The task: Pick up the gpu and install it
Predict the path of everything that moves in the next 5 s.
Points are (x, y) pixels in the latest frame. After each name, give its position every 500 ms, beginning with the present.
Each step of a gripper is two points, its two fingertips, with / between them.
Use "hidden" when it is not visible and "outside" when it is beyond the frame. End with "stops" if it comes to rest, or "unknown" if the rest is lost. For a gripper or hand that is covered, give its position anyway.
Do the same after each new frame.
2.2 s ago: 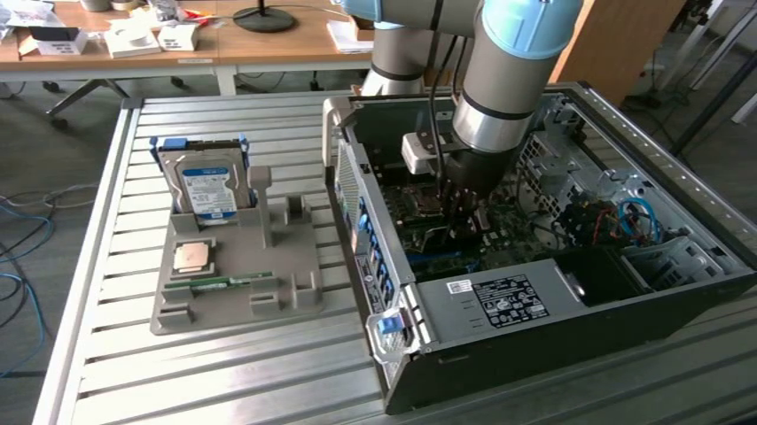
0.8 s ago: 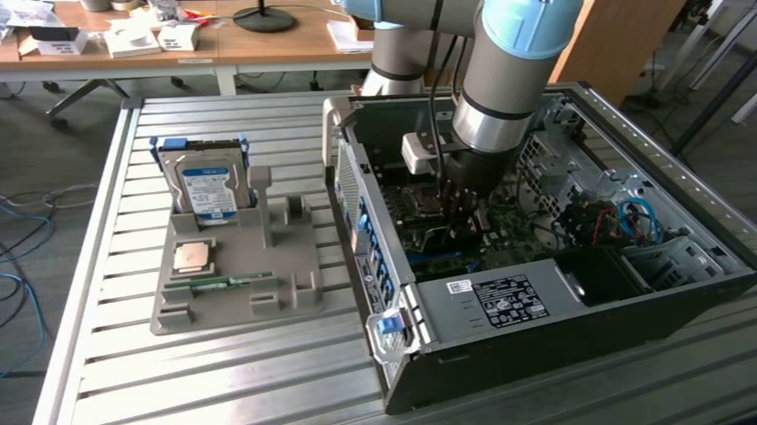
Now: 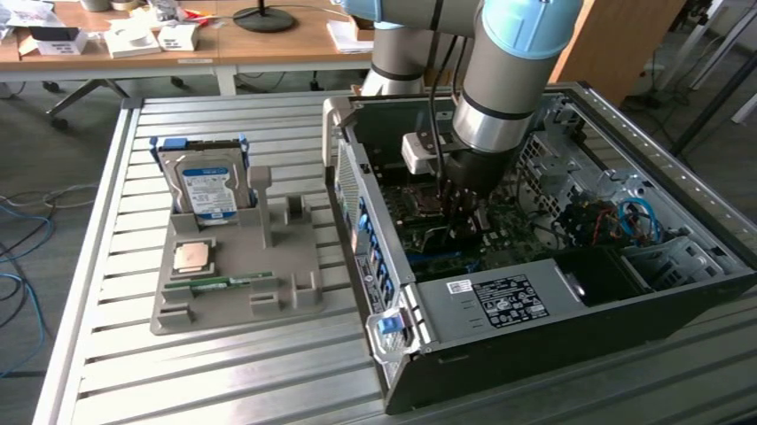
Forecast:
gripper: (444, 228)/(449, 237) (444, 228)/(449, 238) (442, 222)/(451, 242) (442, 222)/(451, 242) (442, 222)/(451, 242) (443, 219)/(453, 239) (445, 213)/(455, 233) (448, 205)/(458, 226) (451, 197)/(461, 218) (453, 190)/(463, 211) (455, 186)/(465, 206)

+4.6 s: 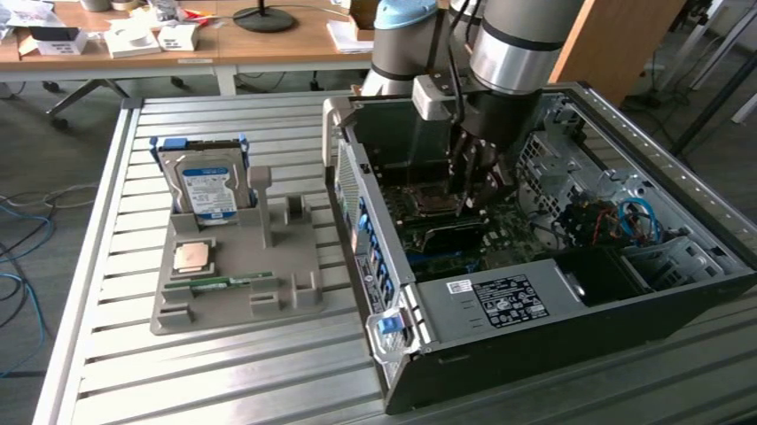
gripper: (454, 189)/(464, 210) (455, 186)/(465, 206) (455, 186)/(465, 206) (455, 186)/(465, 206) (456, 189)/(464, 204) (458, 194)/(461, 199) (459, 196)/(460, 196) (459, 197)/(459, 197) (458, 201)/(458, 202) stops

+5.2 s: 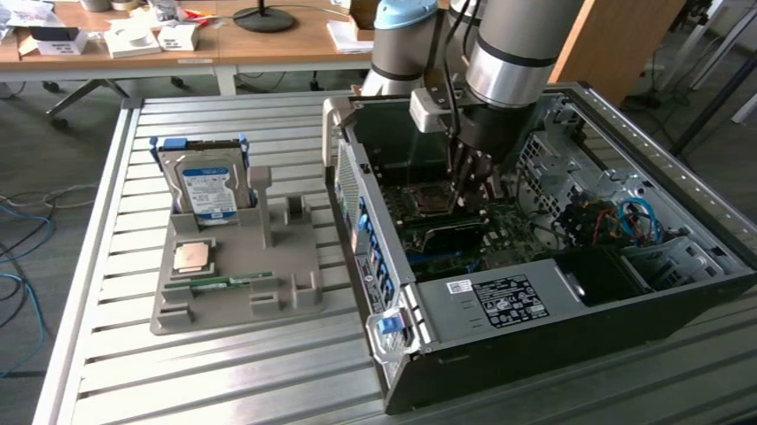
gripper: (455, 207)/(456, 207) (453, 205)/(453, 206) (450, 207)/(450, 208) (446, 212)/(446, 212) (442, 216)/(442, 216) (439, 215)/(440, 216) stops

